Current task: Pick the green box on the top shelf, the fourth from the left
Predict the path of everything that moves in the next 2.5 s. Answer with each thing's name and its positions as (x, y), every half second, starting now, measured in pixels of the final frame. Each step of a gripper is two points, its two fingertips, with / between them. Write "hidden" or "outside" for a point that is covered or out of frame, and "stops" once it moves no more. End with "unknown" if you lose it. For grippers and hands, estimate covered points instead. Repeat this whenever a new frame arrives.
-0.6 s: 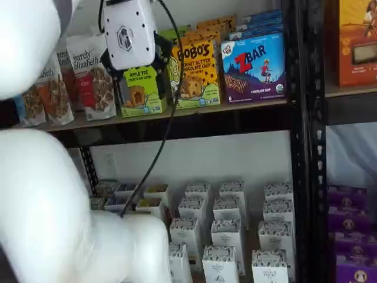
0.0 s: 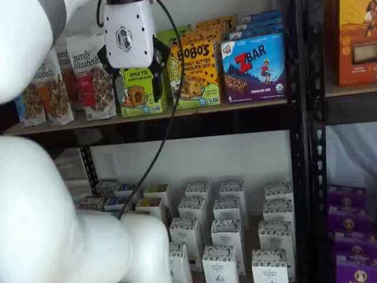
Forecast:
white gripper with black fingers: (117, 105)/(157, 102) (117, 100)/(155, 97) (116, 93)/(153, 89) (125, 86)/(158, 81) (131, 78)/(161, 73) (131, 73)/(161, 69)

